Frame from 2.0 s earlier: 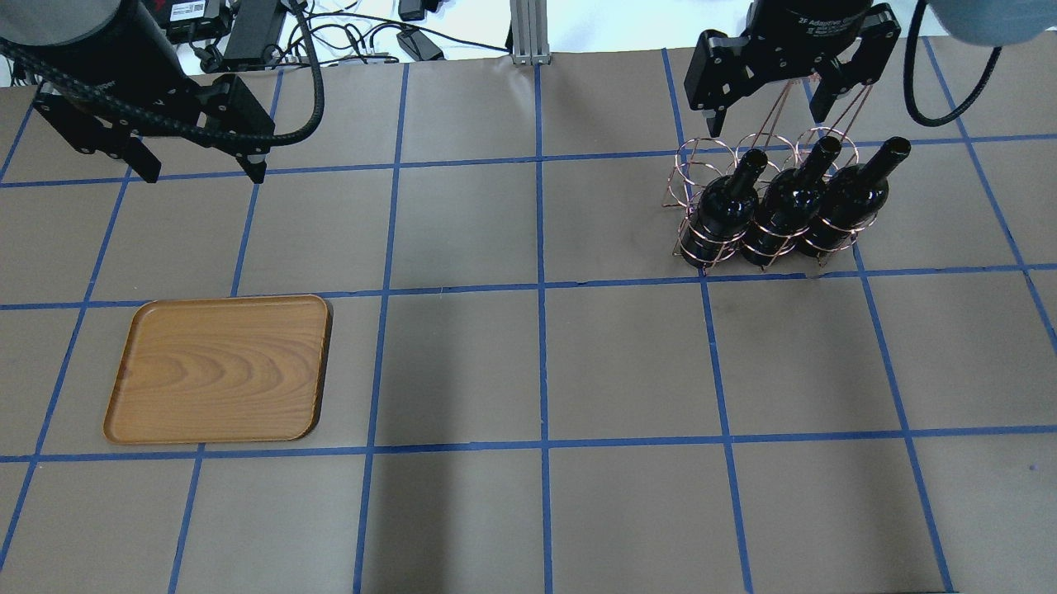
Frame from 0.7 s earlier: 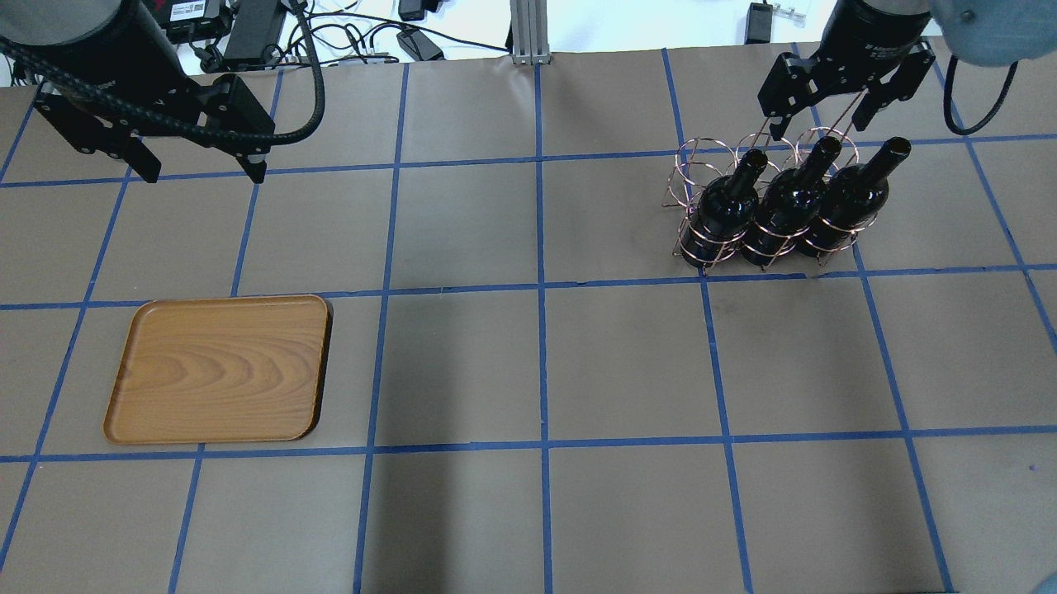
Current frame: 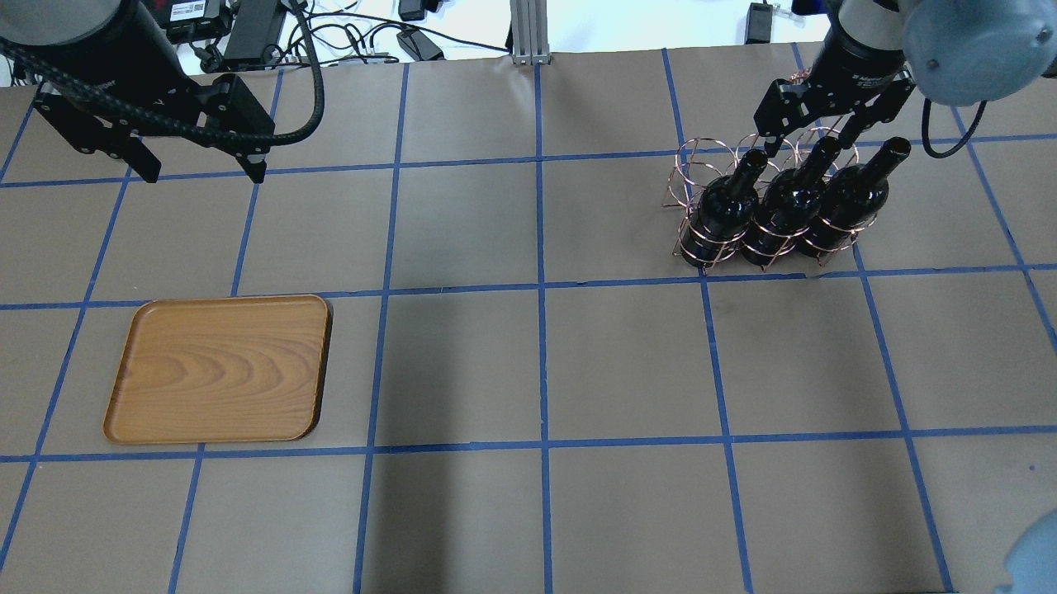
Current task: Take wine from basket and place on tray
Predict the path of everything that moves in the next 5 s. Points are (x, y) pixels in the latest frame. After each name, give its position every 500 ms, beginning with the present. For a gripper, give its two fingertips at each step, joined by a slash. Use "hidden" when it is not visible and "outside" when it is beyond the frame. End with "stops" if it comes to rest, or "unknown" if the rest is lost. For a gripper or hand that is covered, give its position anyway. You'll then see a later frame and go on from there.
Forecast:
dark wine bottle: (788, 205) (788, 205) (788, 205) (790, 199) (807, 182) (795, 190) (652, 241) (539, 271) (505, 287) stops
robot's right gripper: (776, 147)/(844, 141) (790, 159)/(840, 153) (797, 161)/(833, 157) (805, 156)/(831, 153) (840, 108)/(870, 105) (823, 112)/(860, 111) (648, 174)/(682, 176) (522, 215)/(550, 219) (491, 235)/(516, 240) (486, 242)/(514, 247) (483, 201)/(552, 214)

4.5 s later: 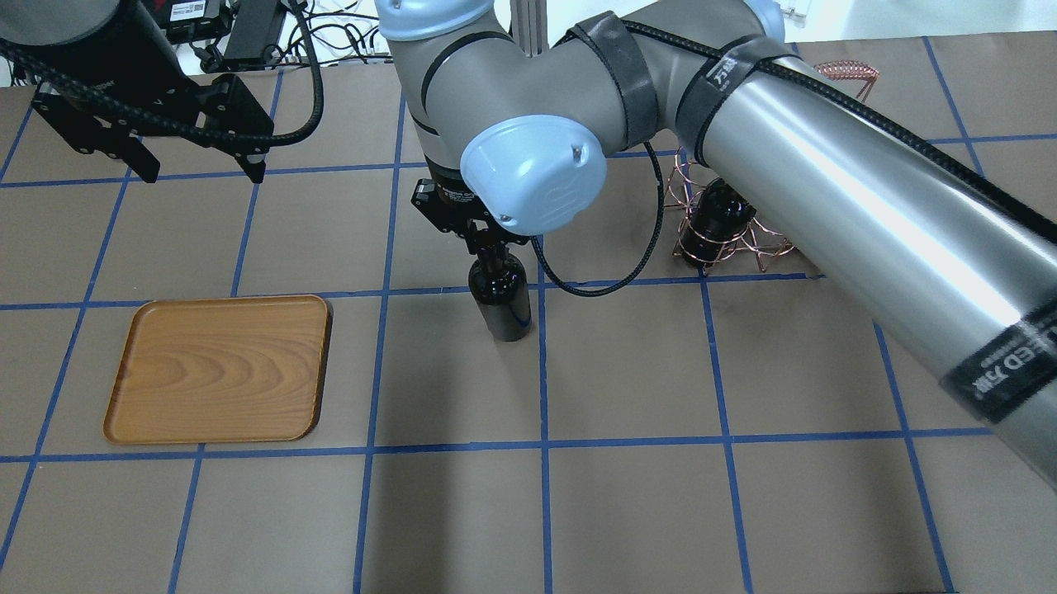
dark wine bottle: (502, 292) (502, 292) (502, 292) (502, 292) (502, 292) (502, 292) (502, 292) (502, 292) (502, 287) (471, 269) (349, 274)
robot's left gripper: (181, 156)/(273, 158) (181, 156)/(273, 158) (181, 156)/(273, 158) (181, 156)/(273, 158) (224, 157)/(312, 148) (387, 177)/(465, 163) (466, 234)/(540, 228) (478, 250)/(530, 248) (492, 240)/(518, 238) (457, 217)/(483, 215) (326, 209)/(353, 207)
robot's right gripper: (486, 242)/(514, 248) (484, 194)/(557, 208) (650, 118)/(740, 119) (737, 129)/(829, 123) (746, 130)/(839, 123) (747, 132)/(840, 124) (745, 143)/(837, 135) stops

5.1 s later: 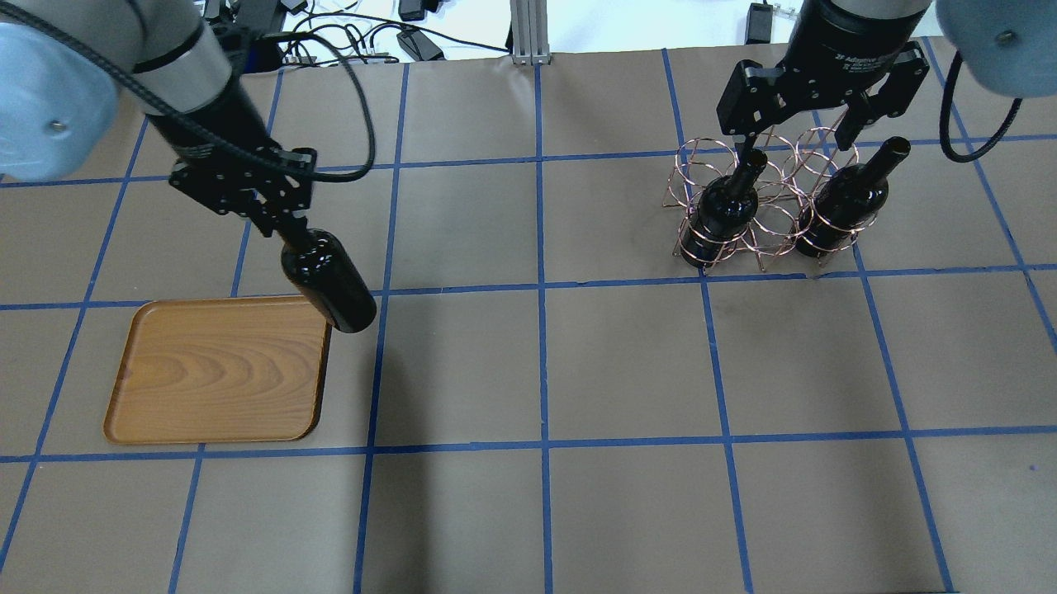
dark wine bottle: (324, 276) (244, 306) (163, 337) (154, 348) (165, 351) stops
robot's left gripper: (292, 212)/(319, 211) (146, 253)/(170, 252) (88, 283)/(112, 282) (95, 286)/(121, 285) (75, 278)/(135, 274) (75, 226)/(155, 216) (201, 172)/(288, 151) (276, 165)/(361, 146) stops

